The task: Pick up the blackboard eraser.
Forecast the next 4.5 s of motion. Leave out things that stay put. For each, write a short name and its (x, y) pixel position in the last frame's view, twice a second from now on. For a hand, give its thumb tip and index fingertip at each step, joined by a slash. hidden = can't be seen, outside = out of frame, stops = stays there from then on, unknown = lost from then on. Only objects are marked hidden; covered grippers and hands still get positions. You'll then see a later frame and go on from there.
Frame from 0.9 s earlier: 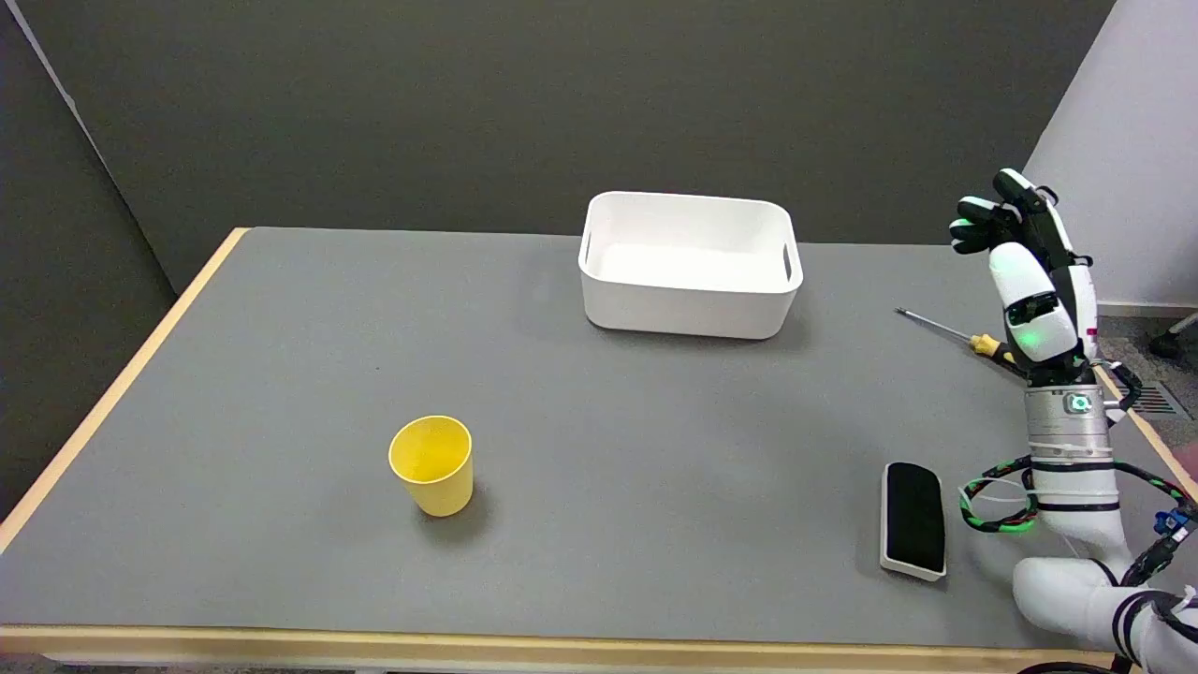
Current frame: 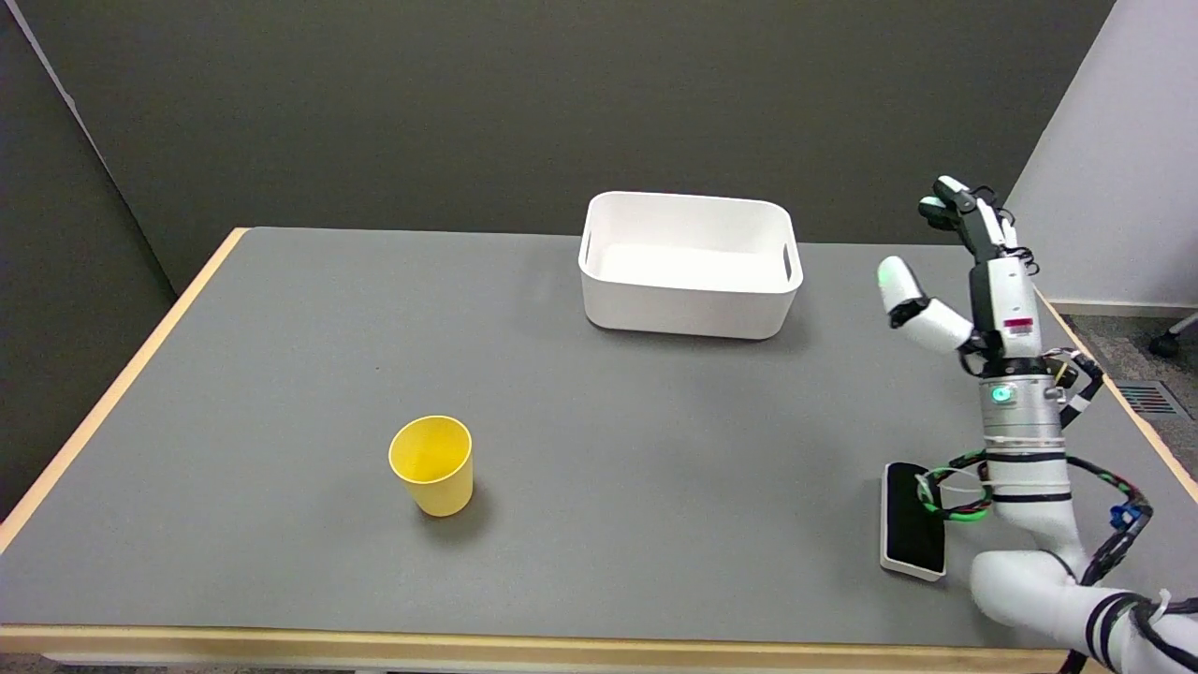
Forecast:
black and white blackboard eraser: (913, 520) (913, 520) (913, 520) (913, 520) (913, 520) (913, 520) (913, 520) (913, 516) (909, 504) (894, 446)
white five-fingered robot hand: (889, 262)/(925, 206) (860, 317)/(927, 248) (831, 373)/(928, 290) (853, 442)/(945, 373) (869, 486)/(961, 428) (865, 494)/(952, 443) (864, 496)/(948, 449) (865, 496)/(944, 454) (865, 484)/(931, 449) (845, 430)/(909, 392)

